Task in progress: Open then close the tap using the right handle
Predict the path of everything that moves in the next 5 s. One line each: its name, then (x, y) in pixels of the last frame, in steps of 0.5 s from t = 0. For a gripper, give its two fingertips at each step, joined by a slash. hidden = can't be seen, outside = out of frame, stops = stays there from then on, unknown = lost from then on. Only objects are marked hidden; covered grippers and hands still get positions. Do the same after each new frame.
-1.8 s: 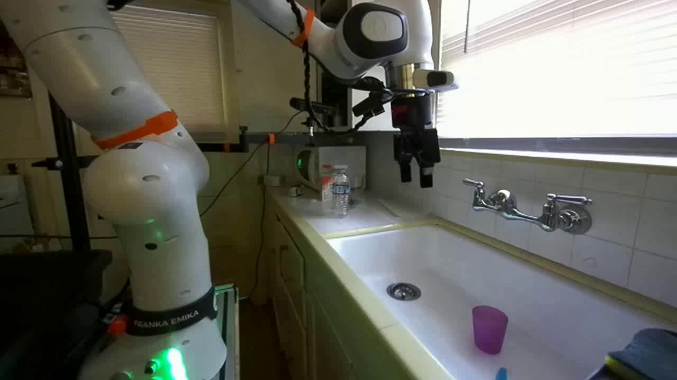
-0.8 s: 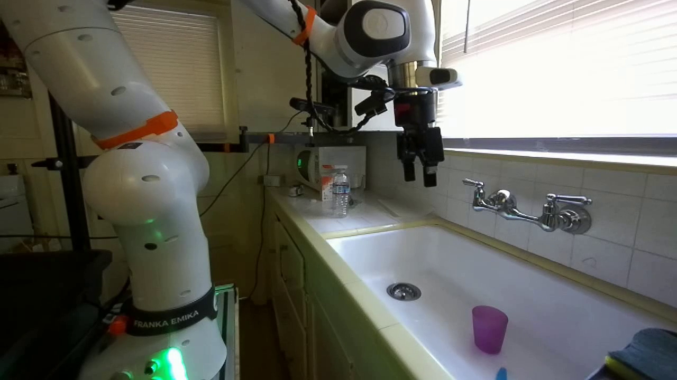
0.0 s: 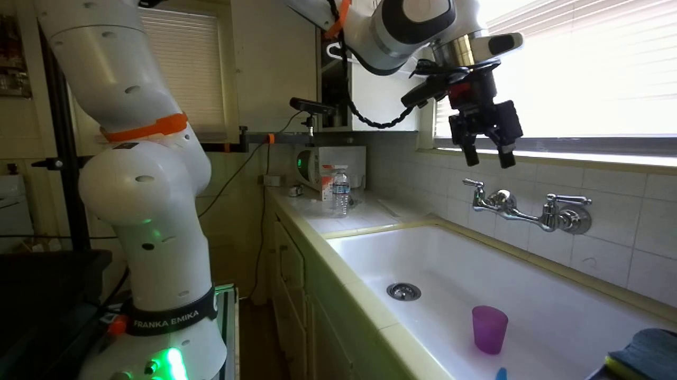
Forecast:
gripper: (508, 167)/(474, 166) (537, 161)/(498, 162) (549, 159)/(511, 159) (601, 167)/(554, 166) (625, 177)/(574, 174) (633, 179)/(580, 177) (637, 189)/(584, 186) (636, 195)/(585, 191) stops

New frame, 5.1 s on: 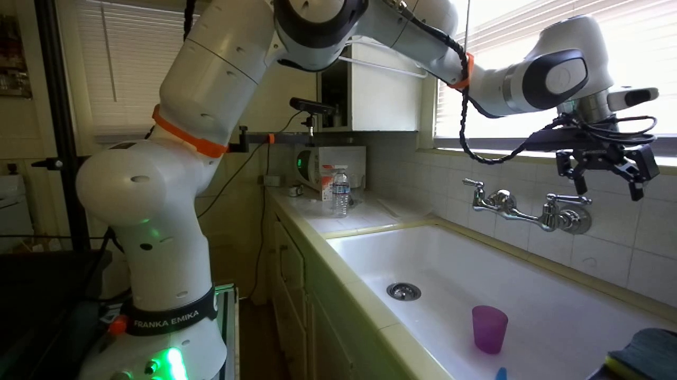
gripper: (637, 198)/(585, 194) (640, 205)/(588, 200) (639, 205)/(587, 200) (639, 204)/(586, 201) (637, 205)/(584, 201) (639, 205)/(585, 202) (640, 205)/(586, 202) (640, 207)/(585, 204) (664, 211)/(602, 210) (631, 214)/(572, 212) (615, 209)/(560, 205)

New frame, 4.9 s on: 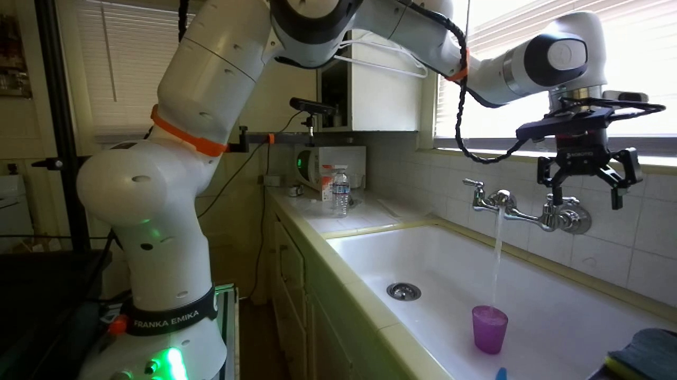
gripper: (617, 208)/(562, 206) (616, 207)/(563, 202) (618, 208)/(566, 202) (618, 209)/(567, 202) (618, 209)/(567, 202) (618, 210)/(568, 202) (619, 211)/(571, 203) (620, 214)/(572, 205) (625, 209)/(576, 201) (607, 193)/(559, 186) (565, 184)/(520, 178)

